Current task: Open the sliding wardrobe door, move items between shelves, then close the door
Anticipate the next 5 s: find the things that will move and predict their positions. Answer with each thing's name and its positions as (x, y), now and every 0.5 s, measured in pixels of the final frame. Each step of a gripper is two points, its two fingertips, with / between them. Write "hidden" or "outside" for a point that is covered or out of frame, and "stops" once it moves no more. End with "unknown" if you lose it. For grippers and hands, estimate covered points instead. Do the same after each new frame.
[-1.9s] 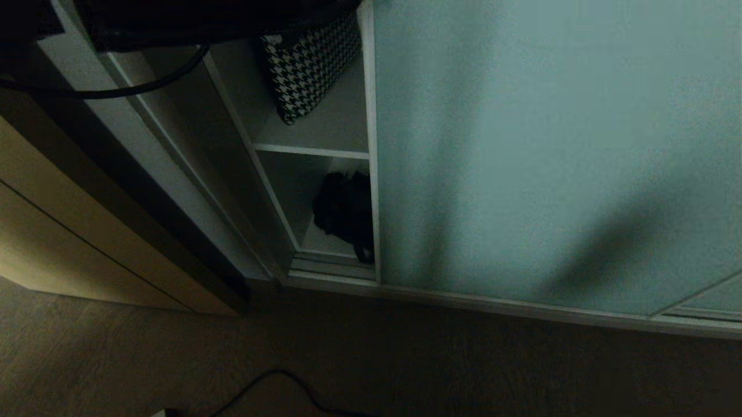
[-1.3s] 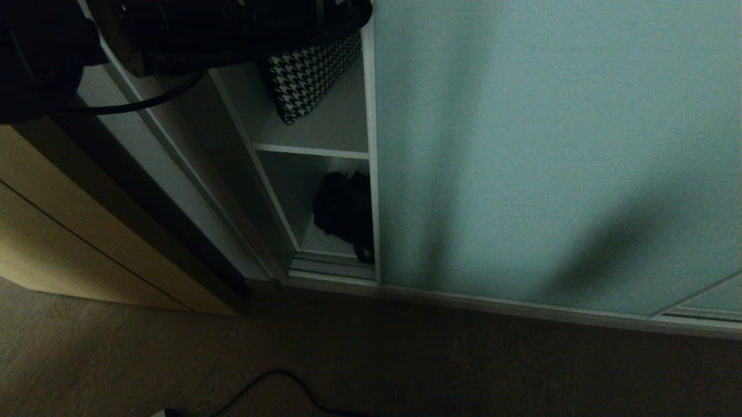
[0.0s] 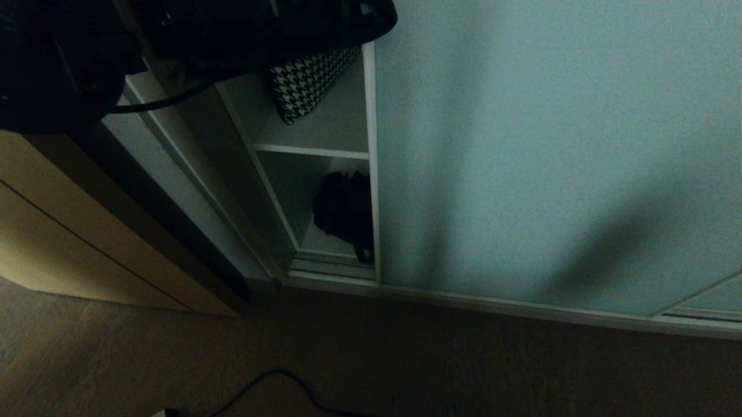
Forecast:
pale blue sliding wardrobe door: (556, 152) (556, 152) (551, 151) (532, 147) (499, 140) (469, 134) (446, 130) (449, 130) stops
left gripper: outside outside outside outside outside (145, 70)/(143, 61) (49, 175)/(46, 167) outside outside outside outside

